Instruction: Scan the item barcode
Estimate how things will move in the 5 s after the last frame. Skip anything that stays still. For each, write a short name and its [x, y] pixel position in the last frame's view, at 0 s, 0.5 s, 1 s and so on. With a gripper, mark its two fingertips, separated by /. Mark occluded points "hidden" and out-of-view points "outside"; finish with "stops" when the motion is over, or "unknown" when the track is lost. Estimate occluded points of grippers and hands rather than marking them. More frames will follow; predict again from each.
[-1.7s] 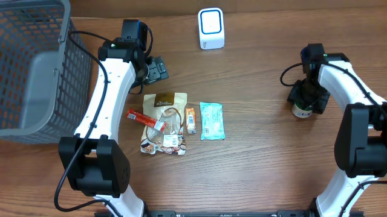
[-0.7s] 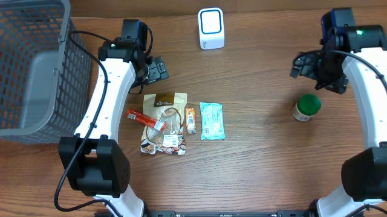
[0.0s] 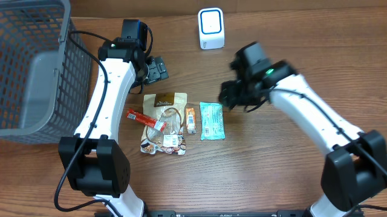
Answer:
small orange packet: [191, 121] [191, 121] hidden hidden hidden hidden hidden hidden hidden [255, 119] [255, 119]
robot's right gripper: [216, 103]/[232, 102] [183, 115]/[197, 111] [180, 121]/[194, 117] [183, 121]/[192, 119] [184, 123]/[194, 120] [190, 121]/[194, 120] [230, 110]/[234, 109] [259, 118]/[265, 118] [251, 120]/[266, 120] [257, 114]/[272, 115] [261, 115]/[269, 116]

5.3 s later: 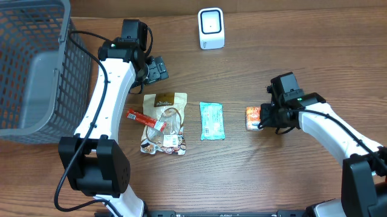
small orange packet: [255, 119] [255, 119] [255, 119] [255, 119] [255, 119] [255, 119] [254, 119] [254, 117] [254, 115] [259, 90] [258, 52]
robot's right gripper: [261, 120]/[267, 120] [260, 118]/[266, 118] [260, 118]/[266, 118] [260, 118]/[266, 118] [259, 117]/[266, 117] [258, 118]/[266, 118] [257, 120]/[259, 121] [257, 121]/[258, 121] [258, 114]/[258, 114] [267, 88]/[267, 88] [267, 50]/[267, 50]

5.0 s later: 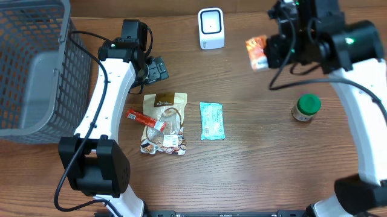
small orange packet: [258, 52] hidden hidden hidden [204, 2] [208, 11] [210, 15] [210, 17] [219, 14] hidden [270, 88]
robot's right gripper: [267, 50]/[267, 50] [241, 31]/[241, 31] [225, 24]/[225, 24] [213, 9]/[213, 9] [207, 9]/[207, 9] [209, 16]/[209, 16] [211, 19]/[211, 19] [211, 20]/[211, 20] [219, 19]/[219, 19] [252, 27]/[252, 27] [277, 87]/[277, 87]

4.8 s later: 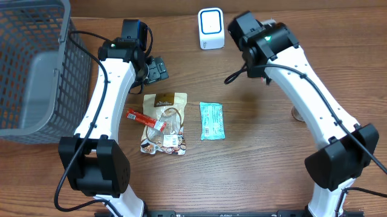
small jar with green lid: [307, 107] [307, 107] [307, 107] [307, 107] [307, 107] [307, 107] [307, 107] [307, 107] [307, 107] [311, 108] [321, 109]
small orange packet: [265, 75] [277, 108] [274, 110] [274, 110] [275, 110] [275, 110] [275, 111] [275, 111] [277, 111] [283, 111] [295, 112]
robot's right gripper: [274, 69]/[274, 68] [280, 106]/[280, 106] [274, 108]/[284, 108] [269, 105]/[282, 105] [264, 104]/[275, 105] [269, 107]/[280, 109] [268, 111]/[278, 113] [268, 112]/[280, 113] [254, 101]/[271, 103] [249, 110]/[265, 111] [271, 112]/[287, 115]

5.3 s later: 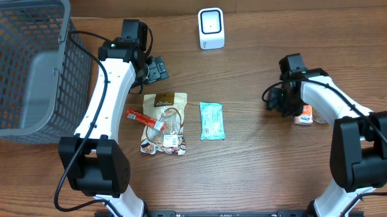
teal wipes packet: [212, 121] [212, 121] [212, 121] [209, 119] [206, 120] [206, 122] [210, 122] [215, 123] [220, 123] stops
robot's right gripper: [266, 109]/[282, 112] [218, 115]/[232, 114] [185, 113]/[200, 108] [195, 111]/[210, 108] [200, 109]/[218, 107] [195, 109]/[212, 106] [204, 123]/[219, 121] [218, 127]/[233, 124] [223, 121]/[247, 118] [241, 115]/[266, 114] [239, 123]/[265, 122]

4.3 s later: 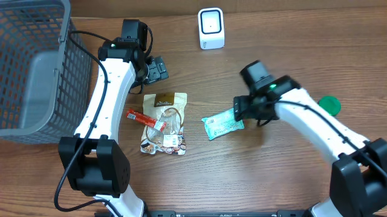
robot's left gripper: [133, 85]/[161, 75] [134, 85]/[161, 75] [163, 88]/[177, 83] [201, 111]/[201, 111] [209, 114]/[209, 114] [208, 119]/[208, 119] [209, 121]/[209, 121] stops
robot's right gripper: [236, 115]/[260, 114] [240, 123]/[266, 122] [239, 122]/[265, 121] [234, 121]/[260, 120] [228, 121]/[253, 121] [236, 130]/[243, 131] [234, 128]/[238, 129] [229, 119]/[231, 120] [232, 123]/[235, 124] [233, 127]/[237, 128] [237, 126]/[243, 127]

